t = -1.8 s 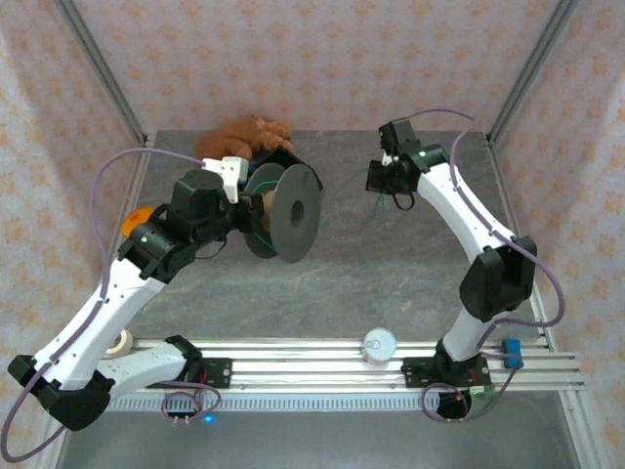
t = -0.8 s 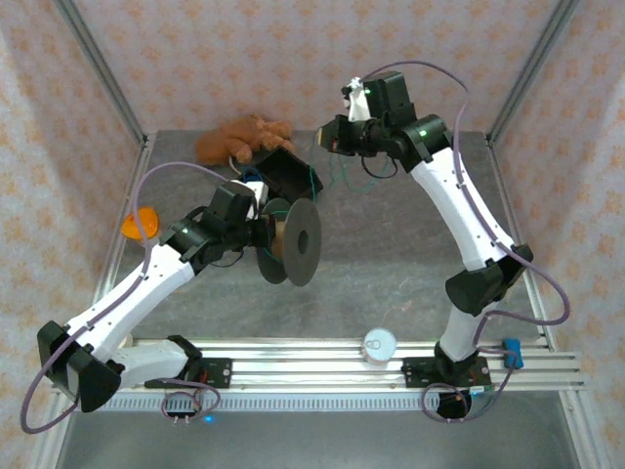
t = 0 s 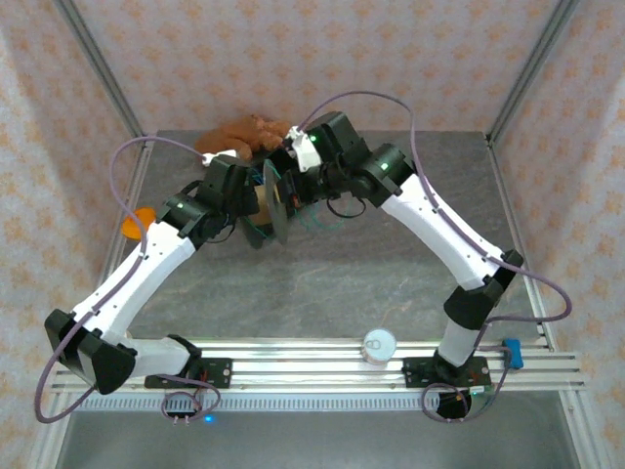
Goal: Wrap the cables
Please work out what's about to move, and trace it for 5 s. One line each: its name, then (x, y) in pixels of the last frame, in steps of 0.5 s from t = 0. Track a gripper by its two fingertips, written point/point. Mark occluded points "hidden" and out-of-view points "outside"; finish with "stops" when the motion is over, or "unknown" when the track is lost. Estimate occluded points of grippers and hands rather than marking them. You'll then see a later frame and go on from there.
grey cable spool: (264, 203) (254, 185) (236, 171) (239, 169) (245, 166) (248, 167) (248, 175) (248, 177) (247, 180) (247, 183) (246, 185)
thin green cable: (286, 209) (283, 227) (278, 232) (271, 219) (263, 204) (260, 205) (264, 227) (267, 228) (269, 231) (272, 235) (275, 241)
robot's left gripper: (241, 193)/(243, 192) (227, 174)/(228, 173) (208, 164)/(209, 163) (205, 164)/(206, 163) (221, 161)/(222, 160) (218, 159)/(219, 158) (220, 168)/(222, 167) (222, 171)/(223, 170) (221, 175)/(222, 174) stops
robot's right gripper: (278, 194)/(278, 194) (276, 238)/(276, 237) (282, 251)/(282, 251) (285, 252)/(286, 252) (296, 240)/(296, 240) (284, 237)/(298, 230) (266, 230)/(286, 218) (256, 219)/(278, 220) (258, 228)/(282, 230) (261, 233)/(284, 235) (258, 253)/(280, 249)

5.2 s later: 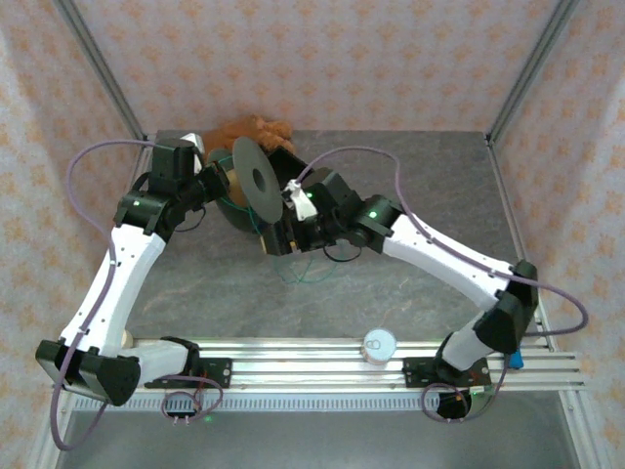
grey cable spool: (246, 186) (246, 186) (246, 186) (246, 185) (247, 184) (247, 184) (252, 190) (271, 212) (287, 253) (291, 255) (290, 234)
thin green cable: (276, 243) (275, 246) (274, 248) (273, 248) (271, 246) (273, 244) (299, 224) (316, 216) (322, 202) (313, 189) (315, 180)
robot's left gripper: (221, 177)/(222, 176) (221, 178)/(222, 177) (221, 178)/(222, 177) (220, 178)/(222, 177) (220, 178)/(222, 177) (220, 178)/(222, 177) (227, 180)/(228, 179) (248, 200)/(249, 200) (271, 234)/(272, 234) (279, 237)/(281, 238) (282, 218)/(283, 218)
robot's right gripper: (265, 246)/(286, 241) (329, 233)/(350, 235) (315, 252)/(336, 258) (316, 259)/(342, 261) (301, 268)/(324, 269) (315, 266)/(316, 266) (368, 227)/(368, 228) (383, 201)/(384, 201) (380, 145)/(381, 145) (368, 105)/(368, 106) (370, 96)/(371, 96)

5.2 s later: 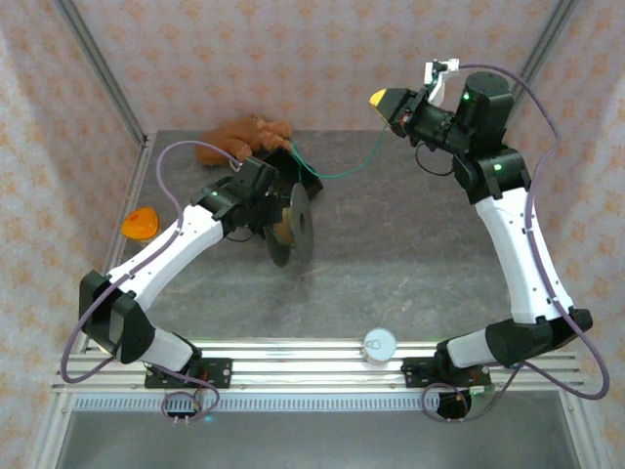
grey cable spool: (289, 225) (277, 199) (257, 173) (233, 161) (214, 157) (218, 158) (219, 157) (209, 153) (204, 149) (199, 144) (213, 148)
thin green cable: (315, 176) (310, 182) (286, 196) (267, 195) (248, 185) (244, 191) (243, 195) (239, 198) (240, 199) (240, 201) (251, 198)
robot's left gripper: (271, 210)/(273, 210) (254, 190)/(255, 189) (231, 161)/(232, 160) (200, 157)/(201, 156) (182, 155)/(183, 154) (191, 153)/(191, 152) (188, 152)/(189, 151) (180, 146)/(181, 145) (185, 145)/(186, 145) (165, 139)/(166, 138) (176, 138)/(177, 137)
robot's right gripper: (372, 100)/(372, 100) (364, 122)/(364, 122) (345, 178)/(345, 179) (342, 218)/(343, 218) (343, 235)/(343, 235) (329, 260)/(329, 260) (311, 283)/(312, 282) (317, 277)/(317, 277) (317, 267)/(318, 266) (324, 291)/(324, 291) (352, 259)/(353, 259)

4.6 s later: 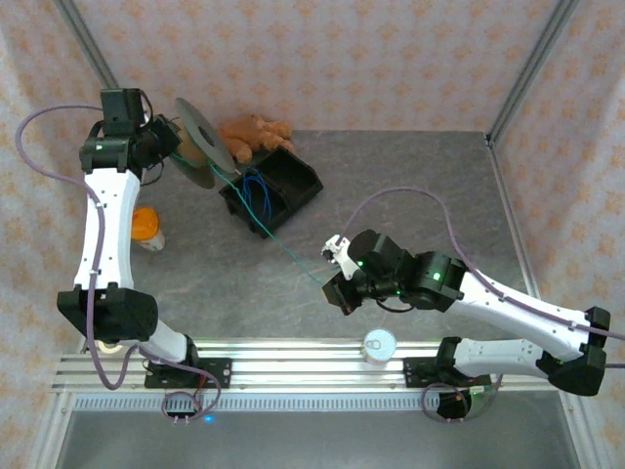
grey cable spool: (198, 144) (215, 149) (231, 153) (263, 182) (285, 221) (296, 240) (297, 230) (289, 217) (278, 204) (276, 197) (284, 191)
thin green cable: (240, 201) (253, 197) (266, 193) (288, 201) (309, 205) (312, 206) (301, 206) (288, 206) (278, 208) (280, 209) (285, 204)
robot's left gripper: (166, 139)/(167, 138) (178, 137)/(179, 136) (196, 141)/(196, 141) (239, 167)/(240, 167) (269, 204)/(270, 204) (284, 221)/(285, 221) (287, 212)/(289, 212) (271, 199)/(272, 199) (251, 194)/(252, 193) (244, 195)/(245, 194) (254, 190)/(255, 189)
robot's right gripper: (324, 290)/(325, 290) (354, 257)/(355, 257) (367, 240)/(368, 240) (387, 213)/(388, 213) (394, 171)/(395, 171) (374, 150)/(374, 151) (326, 152)/(327, 152) (309, 187)/(310, 187) (301, 234)/(302, 234) (321, 232)/(322, 232) (336, 215)/(337, 215)

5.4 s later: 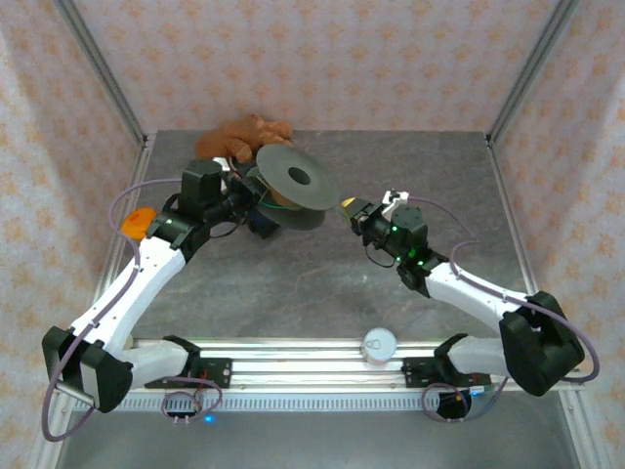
grey cable spool: (293, 188) (305, 193) (305, 187) (301, 182) (306, 188) (311, 200) (311, 209) (308, 212) (306, 216) (293, 208) (291, 203)
thin green cable: (290, 198) (299, 200) (298, 194) (294, 190) (299, 192) (304, 199) (304, 205) (304, 208) (303, 211) (294, 203) (292, 200)
robot's left gripper: (265, 187)/(265, 186) (277, 191)/(277, 190) (278, 186)/(279, 185) (278, 187)/(279, 187) (281, 193)/(282, 193) (294, 204)/(295, 204) (292, 206)/(293, 206) (294, 213)/(295, 213) (289, 209)/(290, 210) (271, 203)/(272, 204) (270, 200)/(272, 200)
robot's right gripper: (344, 203)/(344, 204) (349, 185)/(349, 186) (341, 171)/(341, 172) (335, 164)/(336, 165) (340, 170)/(340, 171) (342, 166)/(344, 173) (335, 163)/(337, 169) (326, 169)/(326, 169) (326, 171)/(333, 175) (324, 177)/(335, 189) (297, 217)/(306, 221)

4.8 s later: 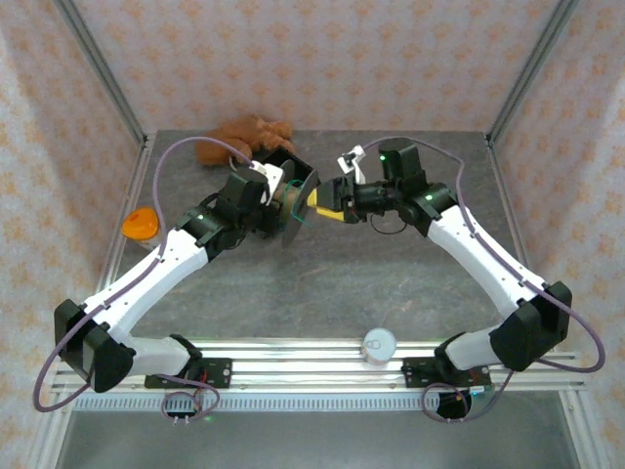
grey cable spool: (291, 203) (291, 203) (285, 189) (272, 178) (272, 181) (283, 189) (288, 216) (295, 223) (296, 217) (299, 214) (308, 219)
thin green cable: (292, 200) (291, 200) (283, 194) (272, 190) (271, 192) (276, 194) (284, 211) (292, 217) (298, 211) (304, 209) (311, 216)
robot's left gripper: (270, 200)/(271, 201) (270, 200)/(272, 200) (266, 195)/(267, 195) (252, 178)/(253, 178) (246, 180)/(247, 180) (259, 187)/(261, 187) (268, 210)/(269, 210) (280, 215)/(281, 216) (278, 205)/(279, 206) (286, 207)/(287, 208) (295, 218)/(296, 219)
robot's right gripper: (309, 203)/(318, 210) (296, 226)/(301, 229) (289, 236)/(289, 236) (296, 265)/(296, 265) (322, 235)/(322, 235) (328, 207)/(328, 207) (341, 206)/(341, 206) (344, 201)/(344, 201) (329, 199)/(329, 199) (338, 201)/(338, 201) (348, 210)/(348, 210)

